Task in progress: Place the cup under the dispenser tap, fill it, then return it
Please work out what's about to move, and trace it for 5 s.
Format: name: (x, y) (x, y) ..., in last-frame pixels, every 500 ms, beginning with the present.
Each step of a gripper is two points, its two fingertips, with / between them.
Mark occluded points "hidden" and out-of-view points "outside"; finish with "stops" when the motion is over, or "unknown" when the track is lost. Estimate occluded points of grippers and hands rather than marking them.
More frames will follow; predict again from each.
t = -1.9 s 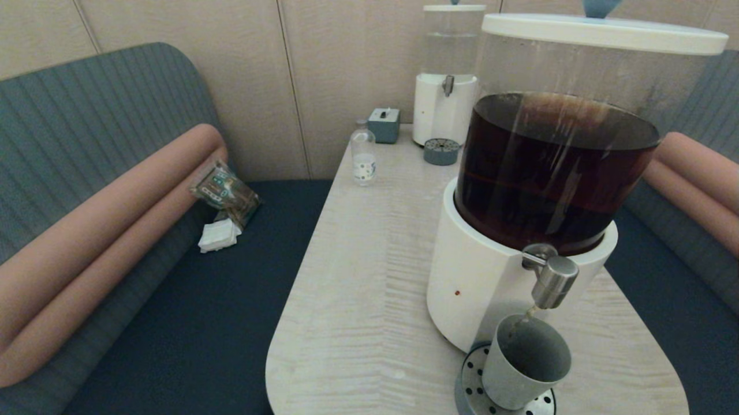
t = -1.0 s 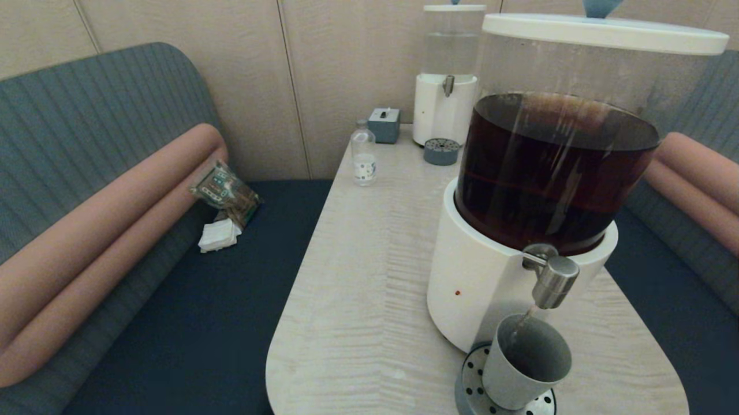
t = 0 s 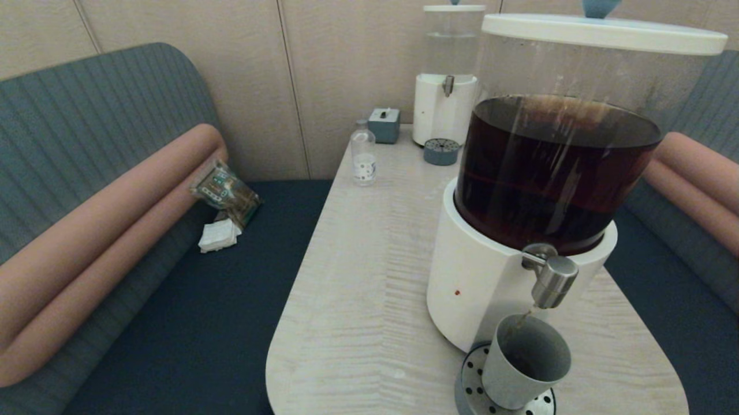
robot's left gripper: outside outside outside (172, 20)/(171, 19) (269, 148)/(269, 149) (385, 212)/(385, 214) (475, 250)/(475, 253) (502, 259)/(503, 262) (526, 278)/(526, 280) (533, 284)/(534, 286) (540, 278)/(541, 280)

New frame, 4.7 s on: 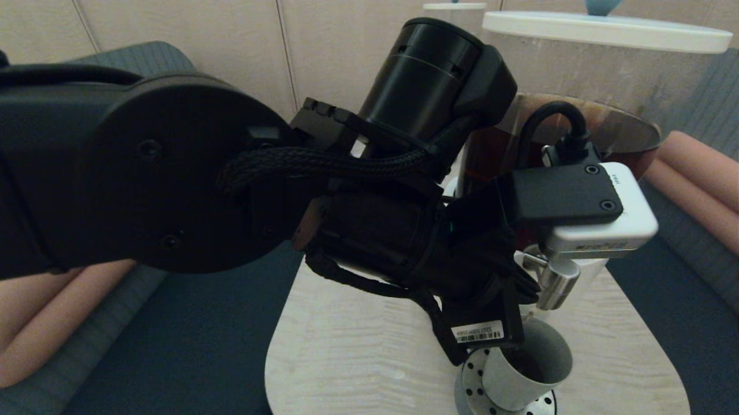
robot's left gripper: (535, 283)/(535, 285) (541, 277)/(541, 279) (541, 271)/(542, 273) (549, 262)/(550, 263) (555, 253)/(556, 254) (561, 245)/(562, 247) (539, 258)/(540, 260) (458, 226)/(460, 228) (257, 179)/(258, 180) (162, 223)/(161, 225) (190, 312)/(190, 314)

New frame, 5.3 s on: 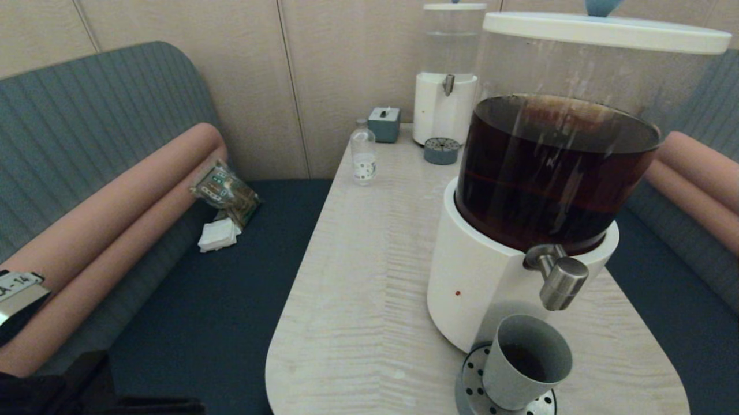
robot's left gripper: (201, 403)/(200, 405) outside (224, 395)/(223, 396) (241, 319)/(241, 320) (269, 354)/(269, 355) (290, 369)/(290, 371) (294, 371)/(294, 373) (314, 349)/(308, 406) (388, 349)/outside (427, 343)/outside (456, 344)/outside

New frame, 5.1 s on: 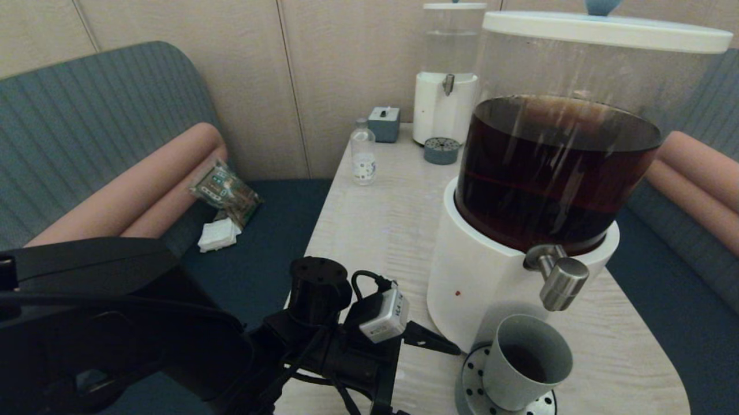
robot's left gripper: (458, 346)/outside (468, 347)/outside (477, 344)/outside (482, 341)/outside (491, 335)/outside (503, 337)/outside (514, 345)/outside (519, 348)/outside (529, 352)/outside stops

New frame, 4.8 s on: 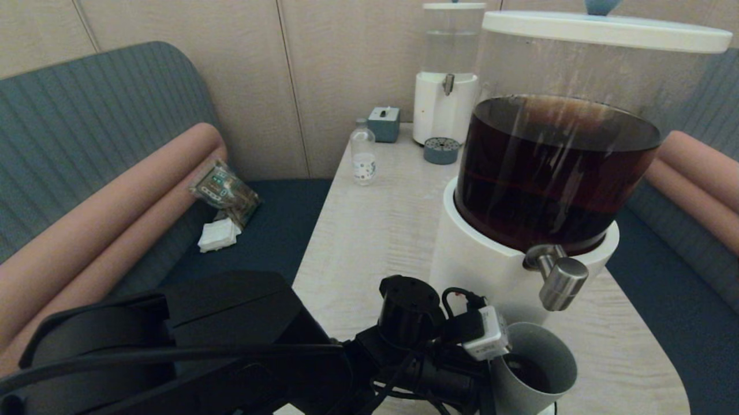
grey cup: (531, 372) (532, 374) (533, 375) (536, 381) (527, 379) (491, 359) (454, 339) (412, 297) (369, 248) (336, 219) (333, 233)
robot's left gripper: (531, 352)/outside (530, 351)/outside (532, 359)/outside (537, 366)/outside (529, 369)/outside (507, 366)/outside (462, 338)/(489, 383) (396, 284)/(422, 310) (354, 227)/(378, 242) (339, 211)/(361, 221) (337, 228)/(357, 238)

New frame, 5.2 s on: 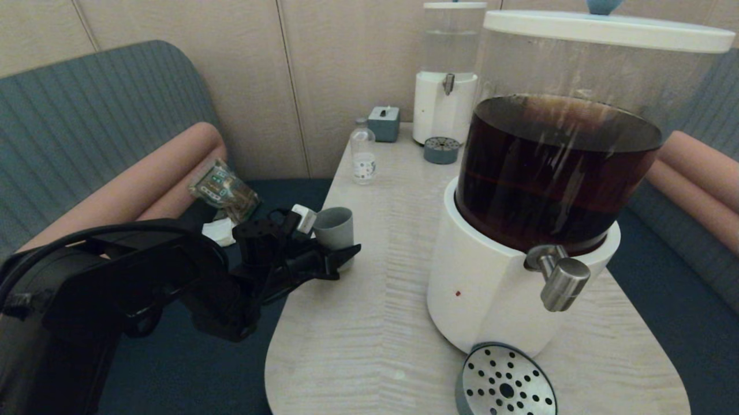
robot's left gripper: (338, 234)/(358, 243) (339, 239)/(359, 249) (337, 239)/(363, 250) (334, 241)/(364, 255) (323, 255)/(356, 272) (305, 270)/(341, 293) (295, 252)/(307, 260) (211, 190)/(212, 191) outside outside outside

